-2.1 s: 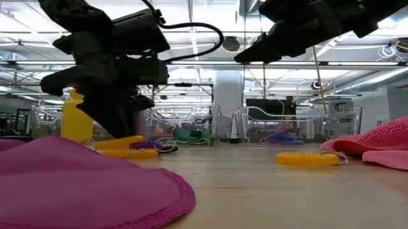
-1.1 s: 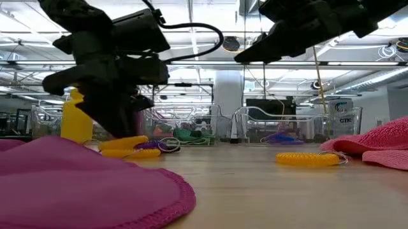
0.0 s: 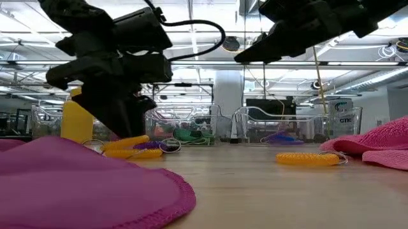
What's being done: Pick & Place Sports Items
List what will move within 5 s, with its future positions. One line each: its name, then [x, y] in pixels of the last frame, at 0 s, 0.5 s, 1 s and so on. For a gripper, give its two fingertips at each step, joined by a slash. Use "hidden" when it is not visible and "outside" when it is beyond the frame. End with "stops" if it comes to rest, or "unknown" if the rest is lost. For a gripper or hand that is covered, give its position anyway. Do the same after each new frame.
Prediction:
black coil keychain: [164, 148] [164, 148] [165, 148] [164, 148] [162, 147] [161, 147] [156, 141] [160, 115] [173, 85] [177, 80] [175, 80]
left gripper: [129, 142]/[142, 139] [133, 142]/[142, 140] [138, 141]/[142, 140] [143, 143]/[147, 141] [148, 145]/[152, 143] [154, 147]/[158, 145] [150, 141]/[153, 140] [155, 115]/[159, 113] [167, 84]/[171, 82] [172, 76]/[175, 73] [173, 77]/[176, 75]
right gripper: [234, 59]/[236, 62] [234, 59]/[236, 62] [234, 59]/[236, 62] [234, 60]/[236, 63] [234, 62]/[235, 65] [234, 64]/[235, 67] [233, 63]/[234, 66] [223, 57]/[224, 63] [195, 59]/[198, 69] [167, 74]/[175, 84] [172, 75]/[175, 83]

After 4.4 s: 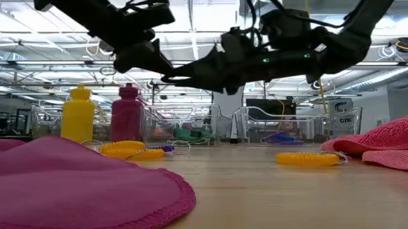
black coil keychain: [178, 80] [175, 80] [176, 81] [175, 82] [216, 79] [251, 95] [281, 116] [292, 128] [290, 133] stops
left gripper: [171, 76]/[175, 73] [173, 77]/[176, 74] [172, 78]/[175, 76] [168, 75]/[171, 67] [135, 53]/[139, 49] [133, 54]/[137, 51] [141, 61]/[144, 59] [143, 64]/[147, 62] [143, 64]/[147, 62] [143, 65]/[147, 63] [143, 71]/[148, 68]
right gripper: [166, 74]/[175, 85] [172, 74]/[175, 84] [173, 76]/[175, 80] [174, 77]/[176, 81] [214, 74]/[216, 77] [247, 92]/[249, 95] [276, 115]/[279, 117] [287, 123]/[289, 125] [278, 109]/[283, 112] [262, 80]/[266, 84] [244, 48]/[245, 57]

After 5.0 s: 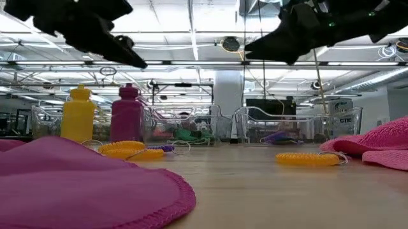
purple coil keychain: [156, 149] [156, 149] [156, 149] [156, 149] [154, 149] [150, 148] [147, 148] [145, 148] [141, 129] [146, 103] [160, 86]
left gripper: [143, 68]/[147, 66] [142, 109]/[158, 106] [149, 135]/[162, 131] [151, 142]/[163, 138] [152, 146]/[161, 141] [152, 146]/[157, 143] [150, 146]/[153, 144] [147, 146]/[150, 145] [144, 127]/[147, 125] [148, 102]/[152, 100] [161, 85]/[164, 83]
right gripper: [244, 48]/[245, 57] [241, 51]/[242, 63] [240, 54]/[242, 63] [239, 55]/[242, 64] [239, 56]/[242, 64] [239, 56]/[242, 64] [239, 56]/[242, 64] [239, 56]/[242, 64] [239, 56]/[242, 64] [225, 59]/[228, 69] [199, 64]/[203, 77]

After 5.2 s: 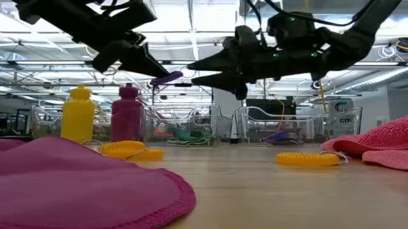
purple coil keychain: [166, 78] [172, 81] [176, 84] [180, 84] [191, 83] [203, 81] [231, 79] [278, 97] [293, 121] [297, 130] [299, 136]
left gripper: [167, 78]/[170, 75] [171, 81]/[175, 78] [174, 83]/[177, 80] [171, 80]/[174, 76] [160, 66]/[164, 60] [149, 52]/[153, 45] [143, 46]/[147, 39] [146, 57]/[151, 52] [149, 59]/[154, 55] stops
right gripper: [187, 66]/[191, 81] [180, 69]/[186, 84] [176, 72]/[181, 84] [180, 77]/[182, 81] [191, 76]/[194, 80] [203, 75]/[205, 78] [230, 74]/[232, 77] [274, 93]/[276, 96] [292, 116]/[294, 118] [292, 120]/[295, 123] [289, 120]/[294, 123]

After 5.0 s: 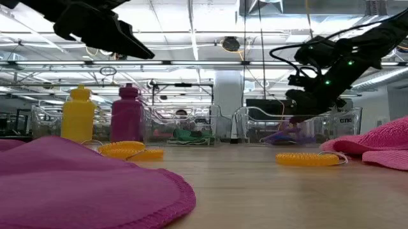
purple coil keychain: [299, 136] [306, 141] stops
orange coil keychain: [122, 147] [122, 147] [122, 147] [122, 147] [122, 147] [122, 147] [117, 148] [115, 150] [111, 151] [129, 134] [156, 112]
left gripper: [149, 59]/[154, 55] [149, 59]/[154, 55] [149, 59]/[154, 55] [152, 76]/[159, 74] [145, 103]/[160, 100] [132, 136]/[152, 135] [122, 147]/[142, 146] [118, 150]/[137, 148] [118, 151]/[128, 149] [132, 130]/[138, 128] [153, 104]/[157, 102]
right gripper: [289, 120]/[294, 123] [282, 116]/[287, 119] [260, 89]/[264, 91] [254, 42]/[250, 52] [259, 30]/[249, 41] [258, 34]/[249, 44] [257, 35]/[249, 45] [257, 35]/[249, 45] [257, 35]/[249, 45] [254, 38]/[247, 49] [242, 45]/[237, 56]

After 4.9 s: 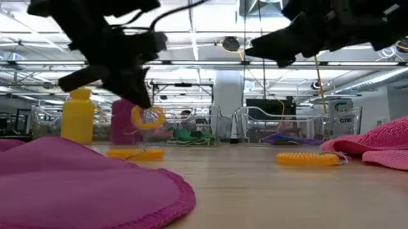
orange coil keychain: [148, 117] [186, 90] [196, 83] [200, 80] [201, 80] [203, 81] [212, 76] [261, 92] [288, 113] [296, 124] [296, 125]
left gripper: [146, 109]/[150, 107] [182, 86]/[185, 83] [189, 79]/[193, 76] [194, 76]/[197, 73] [195, 77]/[198, 71] [193, 78]/[196, 69] [160, 65]/[166, 57] [138, 69]/[150, 65] [136, 72]/[150, 70] stops
right gripper: [251, 41]/[244, 52] [209, 59]/[209, 69] [204, 73]/[209, 85] [204, 74]/[207, 81] [204, 74]/[206, 80] [205, 75]/[207, 79] [214, 69]/[215, 73] [259, 86]/[261, 89] [285, 108]/[288, 110] [293, 120]/[296, 122] [293, 120]/[296, 123]

